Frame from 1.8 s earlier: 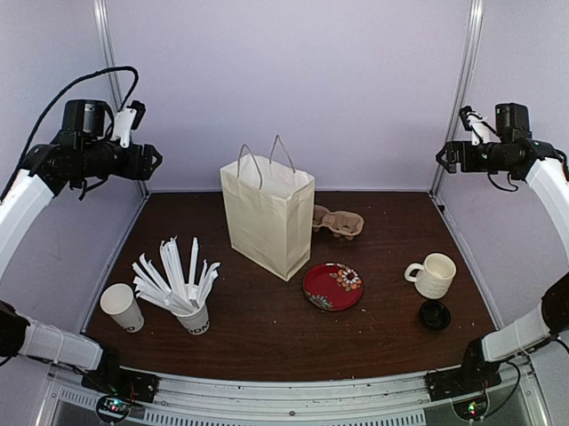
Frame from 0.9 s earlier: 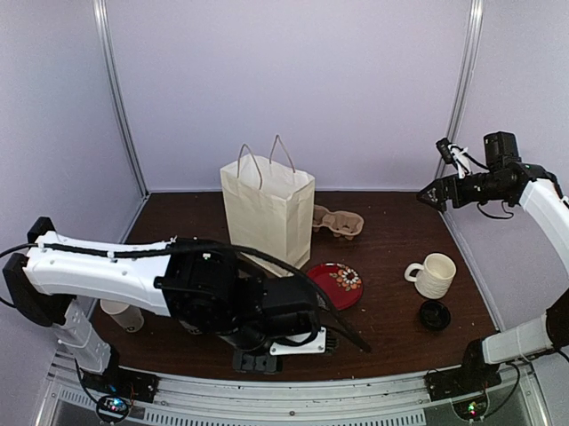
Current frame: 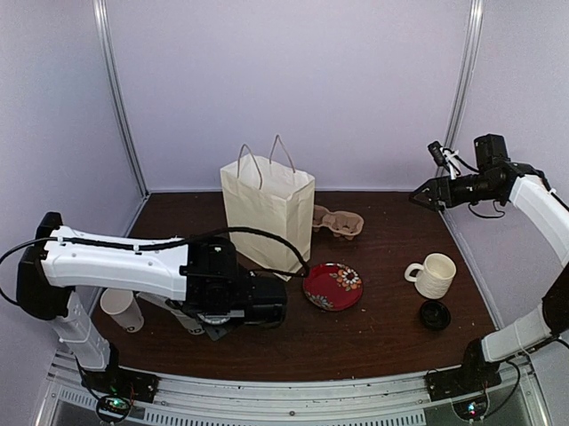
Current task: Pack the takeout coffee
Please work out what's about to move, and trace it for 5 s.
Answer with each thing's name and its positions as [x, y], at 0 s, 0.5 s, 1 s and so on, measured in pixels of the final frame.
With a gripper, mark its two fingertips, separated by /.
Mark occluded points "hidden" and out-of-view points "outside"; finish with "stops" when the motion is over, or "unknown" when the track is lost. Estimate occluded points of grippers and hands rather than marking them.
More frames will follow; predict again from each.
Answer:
paper cup of wrapped straws: [180, 288] [180, 288] [179, 287] [178, 287] [175, 283] [168, 262] [168, 235] [177, 225] [171, 230] [166, 235] [165, 236]
robot's left gripper: [205, 301]/[215, 316] [200, 301]/[210, 313] [202, 304]/[208, 311] [197, 302]/[204, 310] [196, 307]/[197, 308] [182, 280]/[182, 280] [182, 246]/[183, 246] [194, 241]/[194, 241] [181, 246]/[181, 246] [175, 250]/[180, 256] [176, 225]/[187, 235]
robot's right gripper: [408, 197]/[425, 194] [408, 197]/[424, 193] [407, 197]/[424, 194] [407, 199]/[424, 195] [407, 200]/[423, 196] [406, 204]/[423, 201] [406, 209]/[423, 205] stops

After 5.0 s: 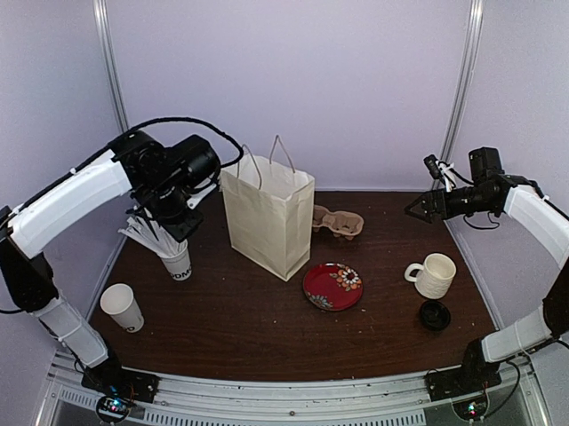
white paper coffee cup: [123, 308] [125, 310] [127, 312] [166, 307] [239, 315] [292, 321] [297, 321] stops
black cup lid: [435, 315] [435, 315] [435, 315] [435, 315] [435, 315] [435, 315] [435, 316] [435, 317] [431, 312] [384, 241] [363, 200]
robot's left gripper: [176, 225]/[187, 235] [127, 288]/[141, 295] [134, 305]/[137, 305] [177, 301]/[178, 301] [282, 308]/[282, 309] [299, 320]/[299, 321] [299, 311]/[303, 325] [290, 285]/[298, 306] [291, 268]/[302, 289] [284, 207]/[307, 250] [309, 187]/[333, 240]
robot's right gripper: [405, 210]/[421, 206] [403, 210]/[418, 207] [402, 211]/[417, 208] [402, 216]/[418, 213] [415, 240]/[428, 225] [436, 292]/[442, 276] [441, 330]/[439, 314] [437, 332]/[434, 317] [434, 329]/[433, 324] [393, 255]/[392, 250] [375, 205]/[372, 204]

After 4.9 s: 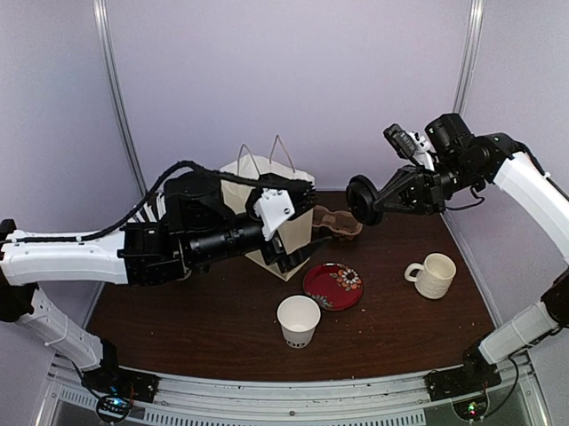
black cup lid: [364, 201] [362, 194] [362, 194] [363, 194] [362, 197] [362, 198] [362, 199] [359, 208] [337, 244] [315, 281] [303, 302]
robot's left gripper: [306, 186]/[329, 239] [331, 178]/[356, 231] [341, 170]/[368, 221] [343, 172]/[367, 217] [346, 176]/[368, 222] [346, 182]/[364, 225] [347, 181]/[365, 223] [349, 189]/[364, 227] [320, 212]/[329, 248] [297, 286]/[296, 318] [300, 286]/[301, 318]
robot's right gripper: [375, 208]/[373, 207] [375, 197]/[372, 196] [375, 199]/[371, 199] [375, 199]/[371, 199] [374, 202]/[370, 202] [374, 203]/[370, 202] [374, 203]/[370, 203] [376, 202]/[366, 202] [379, 207]/[382, 202] [378, 244]/[382, 238] [376, 251]/[379, 245]

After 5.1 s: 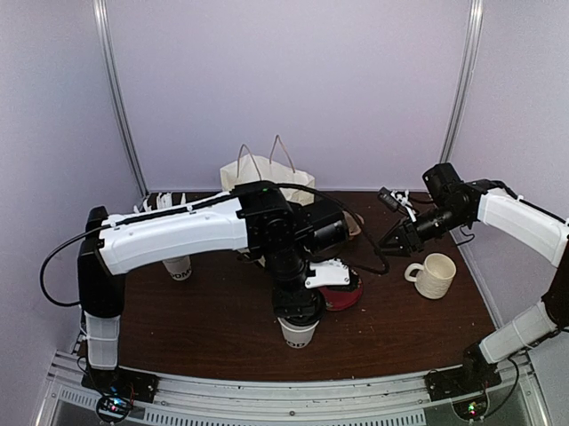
robot's left gripper: [301, 288]/[301, 320] [295, 293]/[297, 323] [296, 294]/[299, 323] [299, 298]/[301, 326] [299, 293]/[303, 322] [298, 294]/[302, 322] [299, 298]/[303, 326] [301, 293]/[305, 325] [301, 286]/[307, 324] [290, 253]/[300, 295] [258, 264]/[284, 280]
robot's right gripper: [375, 252]/[379, 245] [375, 253]/[379, 246] [375, 254]/[379, 247] [375, 254]/[379, 248] [375, 254]/[378, 248] [375, 255]/[378, 248] [375, 255]/[378, 248] [375, 256]/[378, 249] [375, 256]/[378, 249] [373, 254]/[376, 247] [360, 287]/[363, 283]

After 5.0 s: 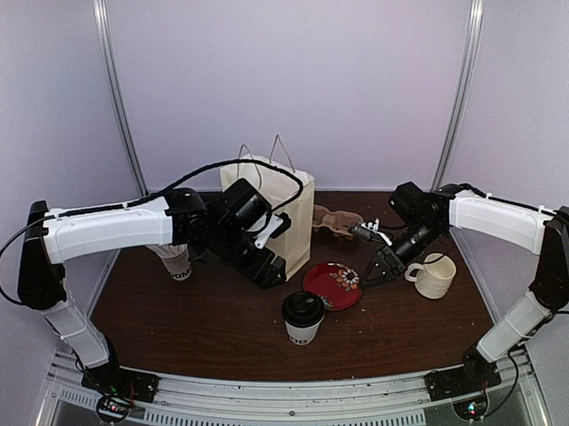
robot's left gripper: [258, 264]/[284, 280] [274, 273]/[298, 282] [280, 287]/[300, 296] [282, 289]/[299, 296] [283, 290]/[299, 297] [279, 290]/[295, 297] [264, 283]/[285, 294] [266, 272]/[288, 282] [275, 279]/[296, 288] [280, 284]/[296, 291] [279, 284]/[296, 291]
robot's right gripper: [360, 287]/[363, 283] [341, 310]/[345, 307] [328, 311]/[332, 312] [323, 313]/[327, 314] [324, 316]/[329, 317] [324, 313]/[329, 313] [319, 290]/[324, 288] [329, 299]/[336, 297] [317, 312]/[324, 312] stops

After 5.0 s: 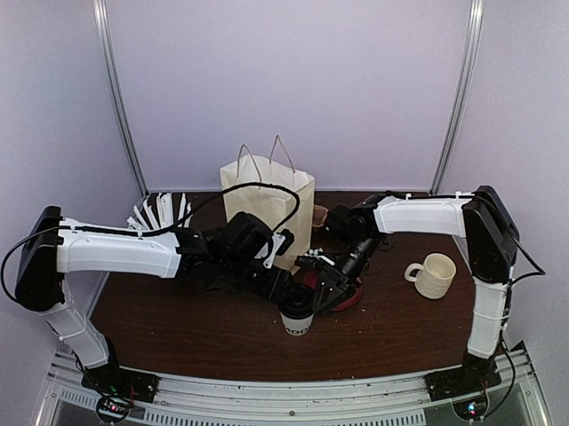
white paper coffee cup: [298, 311] [308, 304] stops
black cup lid: [298, 300] [309, 288] [306, 292] [305, 294] stops
robot's left gripper: [279, 284]/[296, 291] [277, 259]/[297, 272] [268, 270]/[288, 283] [275, 280]/[293, 293] [260, 293]/[277, 303] [274, 308]/[289, 312] [283, 309]/[296, 310] [281, 310]/[295, 309] [280, 313]/[294, 311] [278, 306]/[294, 309] [269, 287]/[288, 294]
robot's right gripper: [315, 310]/[322, 311] [320, 284]/[326, 282] [326, 281]/[331, 277] [328, 290]/[334, 285] [327, 292]/[331, 289] [330, 284]/[334, 283] [326, 286]/[331, 287] [323, 291]/[328, 292] [324, 294]/[330, 297] [323, 291]/[329, 293] [323, 282]/[328, 283]

